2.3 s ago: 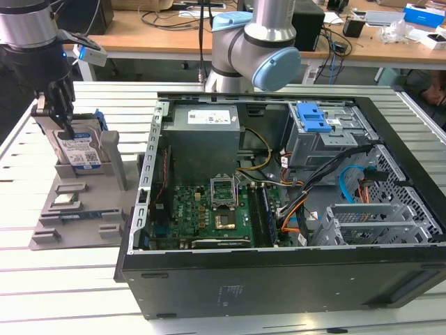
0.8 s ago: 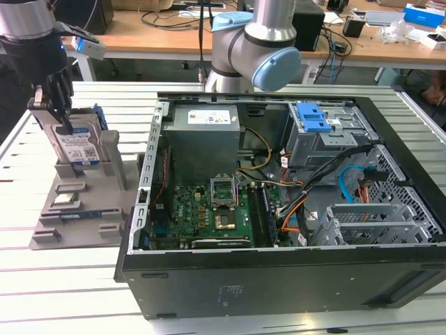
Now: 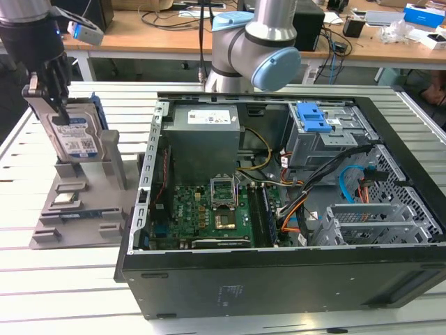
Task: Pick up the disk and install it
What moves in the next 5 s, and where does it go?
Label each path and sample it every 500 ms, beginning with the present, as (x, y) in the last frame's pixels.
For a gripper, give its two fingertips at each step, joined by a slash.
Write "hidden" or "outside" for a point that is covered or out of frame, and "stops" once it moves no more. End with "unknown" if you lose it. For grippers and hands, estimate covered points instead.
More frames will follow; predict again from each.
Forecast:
hard disk in blue caddy: (74, 131) (72, 124) (70, 118) (68, 114) (67, 110) (64, 101) (62, 95) (61, 91) (58, 84) (56, 79) (54, 73)
gripper: (68, 114)/(64, 123) (65, 107)/(62, 117) (63, 100)/(59, 109) (61, 94)/(57, 103) (59, 90)/(55, 99) (57, 83)/(52, 92) (54, 76)/(49, 84) (52, 70)/(48, 79) (49, 62)/(45, 71) (47, 56)/(42, 65) (45, 50)/(40, 58)

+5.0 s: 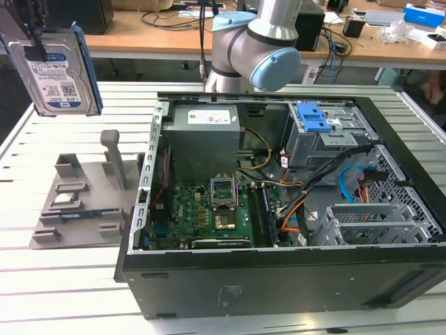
hard disk in blue caddy: (54, 73) (52, 65) (49, 57) (47, 51) (44, 45) (42, 39) (40, 33) (38, 27) (43, 24) (51, 24) (59, 24)
gripper: (45, 50)/(40, 58) (42, 41)/(37, 49) (39, 34)/(34, 41) (37, 27)/(31, 35) (33, 17)/(27, 25) (30, 9)/(24, 16) (27, 0)/(21, 7) outside/(18, 2) outside/(18, 1) outside/(21, 1) outside/(31, 2)

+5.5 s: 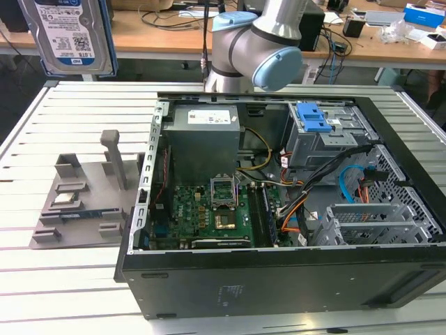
hard disk in blue caddy: (68, 24) (75, 24) (83, 24) (91, 24) (100, 24) (111, 24) (123, 24) (134, 25) (145, 25) (156, 25) (167, 25)
gripper: outside/(49, 2) outside/(62, 2) outside/(71, 3) outside/(78, 3) outside/(89, 3) outside/(100, 3) outside/(113, 4) outside/(123, 4) outside/(138, 4) outside/(148, 5) outside/(159, 5)

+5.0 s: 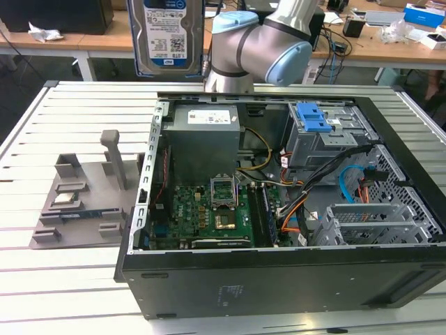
hard disk in blue caddy: (167, 25) (177, 25) (187, 25) (197, 25) (208, 25) (220, 25) (228, 26) (236, 26) (244, 26) (252, 26) (261, 26)
gripper: outside/(159, 5) outside/(172, 5) outside/(183, 6) outside/(192, 6) outside/(203, 6) (214, 0)/(217, 7) (224, 1)/(226, 7) (233, 1)/(236, 7) (242, 1)/(245, 8) (249, 2)/(253, 8) (257, 2)/(261, 8)

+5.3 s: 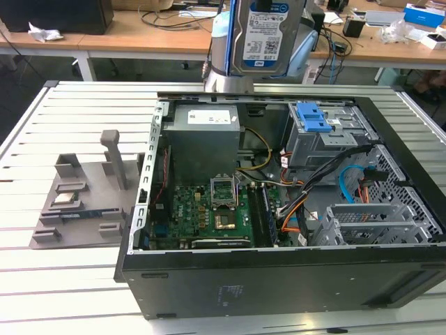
hard disk in blue caddy: (266, 27) (272, 27) (277, 27) (279, 27) (279, 27) (281, 29) (282, 31) (283, 32) (284, 35) (285, 36) (286, 39)
gripper: (261, 2)/(265, 8) (268, 2)/(272, 9) (274, 3)/(279, 9) (275, 3)/(279, 9) (275, 3)/(280, 9) (276, 4)/(281, 11) (277, 6)/(282, 13) (278, 8)/(283, 15) (279, 9)/(284, 16) (281, 11)/(286, 19) (282, 13)/(287, 21)

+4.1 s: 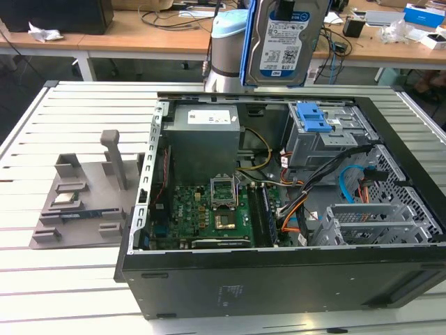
hard disk in blue caddy: (284, 35) (285, 37) (286, 39) (287, 42) (288, 44) (290, 47) (291, 49) (293, 51) (294, 54) (297, 58) (299, 62)
gripper: (279, 10)/(285, 17) (281, 12)/(286, 19) (282, 14)/(287, 21) (283, 16)/(289, 23) (284, 18)/(290, 26) (286, 20)/(292, 28) (287, 22)/(293, 30) (288, 24)/(294, 33) (290, 27)/(296, 36) (291, 29)/(298, 38) (294, 33)/(300, 42)

